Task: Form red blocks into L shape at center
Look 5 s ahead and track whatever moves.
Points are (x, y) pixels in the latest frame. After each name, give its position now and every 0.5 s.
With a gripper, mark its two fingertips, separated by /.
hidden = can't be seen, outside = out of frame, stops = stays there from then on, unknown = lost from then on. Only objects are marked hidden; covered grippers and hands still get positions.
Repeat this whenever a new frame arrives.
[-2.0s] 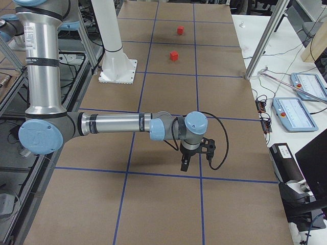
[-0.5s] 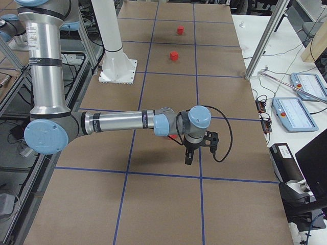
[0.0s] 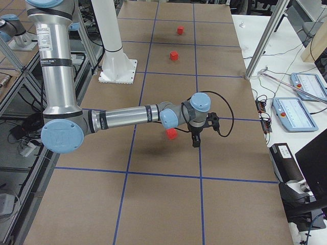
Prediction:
red block: (171, 133) (171, 133) (171, 133) (171, 133) (171, 133) (171, 133) (173, 125) (180, 103) (180, 82) (178, 70) (176, 70)
robot's right gripper: (191, 131)/(194, 145) (186, 121)/(191, 134) (177, 120)/(183, 131) (172, 121)/(179, 132) (170, 125)/(176, 136) (169, 126)/(175, 136) (171, 126)/(175, 132) (181, 103)/(183, 110) (180, 73)/(180, 79) (178, 66)/(177, 71) (177, 66)/(176, 71)

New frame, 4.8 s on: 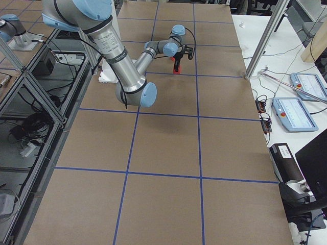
robot's left gripper: outside outside outside outside outside outside/(185, 1) (184, 13)/(185, 16) (178, 32)/(182, 36) (169, 44)/(173, 50) (169, 47)/(173, 53) (170, 49)/(174, 55)
robot's right gripper: (178, 66)/(176, 71) (175, 66)/(174, 71) (174, 68)/(174, 73) (174, 69)/(173, 74) (174, 66)/(173, 74) (176, 60)/(175, 69) (185, 66)/(184, 76) (192, 83)/(192, 94) (198, 91)/(197, 102) stops

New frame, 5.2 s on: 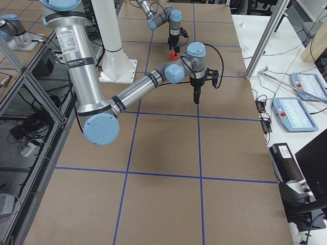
robot's left gripper: (170, 50)/(175, 56) (171, 52)/(176, 57) (173, 52)/(178, 58) (174, 54)/(177, 58) (178, 54)/(181, 57) (187, 56)/(187, 60) (191, 65)/(191, 69) (189, 69)/(188, 74) (188, 69)/(187, 74) stops

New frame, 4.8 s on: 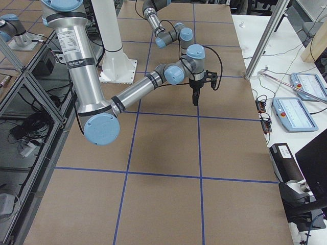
robot's left gripper: (186, 70)/(186, 74) (185, 70)/(184, 75) (183, 70)/(183, 74) (181, 69)/(181, 74) (179, 70)/(178, 75) (178, 71)/(177, 75) (178, 71)/(177, 75) (178, 70)/(177, 75) (178, 68)/(177, 75) (178, 53)/(178, 59) (180, 32)/(179, 37)

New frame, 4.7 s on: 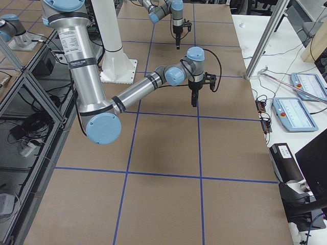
red block: hidden hidden (180, 31) (180, 31) (180, 31) (180, 31) (181, 32) (183, 33) (186, 35) (186, 40) (181, 49)
robot's left gripper: (178, 44)/(178, 49) (181, 25)/(180, 30) (184, 22)/(181, 27) (184, 25)/(181, 30) (182, 27)/(180, 31) (182, 27)/(180, 31) (182, 28)/(181, 32) (185, 28)/(184, 31) (188, 27)/(190, 30) (185, 41)/(190, 43) (178, 51)/(184, 52)

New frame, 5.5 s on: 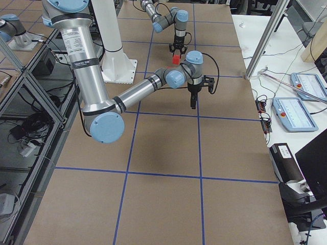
red block: (176, 60) (177, 61) (178, 63) (178, 64) (178, 65) (177, 65) stops
robot's left gripper: (173, 57)/(179, 58) (173, 58)/(180, 59) (175, 61)/(181, 61) (174, 62)/(180, 62) (173, 63)/(180, 63) (173, 63)/(179, 63) (172, 63)/(179, 64) (172, 64)/(178, 64) (172, 64)/(178, 64) (172, 64)/(178, 65) (170, 63)/(181, 64)

